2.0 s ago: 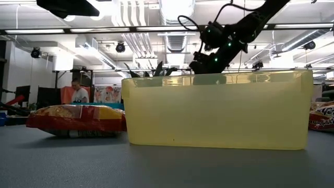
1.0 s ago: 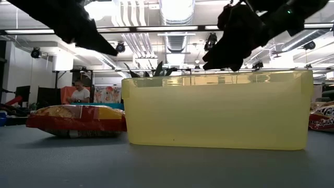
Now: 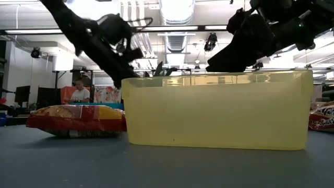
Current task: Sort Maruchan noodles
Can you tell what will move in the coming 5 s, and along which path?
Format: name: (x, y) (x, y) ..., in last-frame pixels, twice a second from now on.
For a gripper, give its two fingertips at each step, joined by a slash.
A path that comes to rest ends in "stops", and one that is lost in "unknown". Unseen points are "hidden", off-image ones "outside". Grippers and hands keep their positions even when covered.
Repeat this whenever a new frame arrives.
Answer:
blue noodle packet: hidden hidden hidden hidden hidden hidden hidden hidden (136, 69) (103, 62) (102, 81)
robot's left gripper: (145, 95)/(146, 97) (143, 107)/(144, 111) (144, 109)/(144, 110) (152, 105)/(152, 105) (151, 96)/(152, 98) (152, 110)/(153, 118) (152, 116)/(154, 120) (152, 108)/(152, 109) (133, 54)/(133, 54) (96, 48)/(96, 48) (101, 72)/(101, 72)
robot's right gripper: (208, 62)/(206, 69) (210, 65)/(208, 72) (212, 69)/(210, 76) (213, 71)/(211, 78) (213, 71)/(211, 78) (214, 74)/(213, 81) (216, 76)/(215, 83) stops

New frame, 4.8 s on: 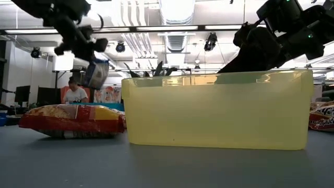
blue noodle packet: (96, 74) (110, 92) (112, 95) (116, 95) (120, 96) (117, 96) (118, 98) (120, 100) (121, 101) (120, 103) (120, 105)
robot's left gripper: (95, 64)/(95, 64) (108, 81)/(108, 81) (112, 84)/(112, 84) (116, 84)/(116, 84) (117, 83)/(117, 83) (113, 87)/(113, 87) (111, 87)/(111, 87) (110, 85)/(115, 84) (115, 75)/(119, 74) (125, 81)/(125, 81) (118, 95)/(118, 95)

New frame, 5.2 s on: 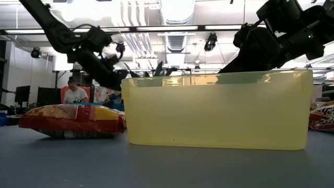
red roast chicken noodle packet: (308, 113) (308, 113) (308, 113) (308, 113) (308, 113) (309, 112) (308, 104) hidden hidden hidden hidden
robot's left gripper: (120, 90)/(120, 90) (122, 68)/(122, 68) (125, 52)/(125, 52) (126, 48)/(126, 48) (130, 58)/(130, 58) (131, 58)/(131, 58) (135, 51)/(135, 51) (137, 44)/(137, 44) (138, 42)/(138, 42) (144, 42)/(144, 42) (175, 59)/(175, 59)
robot's right gripper: (216, 77)/(216, 83) (216, 77)/(216, 84) (213, 83)/(218, 92) (270, 83)/(278, 87) (283, 108)/(288, 104) (290, 123)/(291, 119) (279, 107)/(280, 107) (204, 83)/(205, 83) (192, 102)/(194, 103) (209, 69)/(215, 76) (237, 84)/(245, 92)

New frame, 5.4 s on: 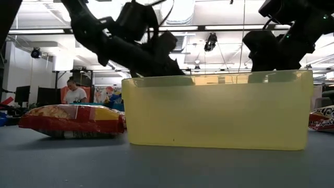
translucent yellow plastic bin: (217, 110) (219, 97) (230, 101) (236, 110) stops
red roast chicken noodle packet: hidden hidden hidden hidden hidden hidden hidden hidden hidden (190, 62) (203, 43)
robot's left gripper: (194, 87)/(194, 87) (193, 109)/(193, 109) (191, 109)/(191, 109) (193, 104)/(193, 104) (191, 115)/(191, 115) (190, 122)/(190, 122) (190, 120)/(190, 120) (181, 104)/(181, 104) (157, 61)/(157, 61) (149, 38)/(149, 38) (148, 37)/(148, 37)
robot's right gripper: (248, 90)/(257, 100) (240, 95)/(252, 106) (233, 96)/(249, 111) (234, 100)/(252, 115) (223, 106)/(240, 121) (206, 95)/(219, 112) (206, 100)/(214, 110) (205, 97)/(210, 104) (206, 84)/(208, 87) (197, 56)/(197, 57) (203, 18)/(203, 19)

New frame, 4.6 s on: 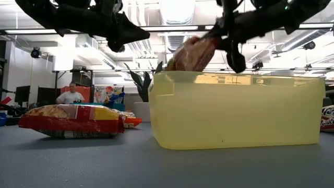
red roast chicken noodle packet: (190, 62) (209, 40) (256, 44) (257, 48) (259, 47) (263, 53) (268, 72) (273, 83) (277, 85) (281, 88) (282, 89)
robot's right gripper: (195, 45)/(195, 47) (208, 18)/(208, 19) (248, 26)/(249, 27) (250, 38)/(251, 39) (253, 30)/(254, 31) (256, 41)/(257, 42) (259, 56)/(260, 57) (276, 63)/(283, 67) (282, 55)/(289, 60) (282, 43)/(290, 48) (272, 27)/(277, 33)

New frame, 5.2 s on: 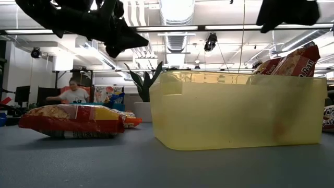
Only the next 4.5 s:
red and yellow noodle packet: (73, 121) (73, 121) (73, 121) (73, 121) (73, 121) (73, 121) (68, 121) (69, 122) (67, 122) (65, 122)
orange noodle packet: (111, 119) (111, 119) (111, 119) (111, 119) (116, 119) (117, 119) (123, 107) (125, 107) (122, 105) (119, 104)
robot's left gripper: (147, 43)/(147, 43) (131, 66)/(131, 66) (90, 104)/(90, 104) (93, 112)/(93, 112) (98, 110)/(98, 110) (96, 113)/(96, 113) (105, 125)/(105, 125) (107, 128)/(107, 128) (108, 127)/(108, 127) (109, 126)/(109, 126)
robot's right gripper: (260, 26)/(263, 31) (234, 24)/(235, 27) (197, 40)/(199, 43) (184, 66)/(186, 68) (173, 71)/(180, 76) (149, 80)/(157, 85) (144, 87)/(152, 93) (143, 88)/(158, 99) (133, 100)/(150, 113) (128, 97)/(138, 106)

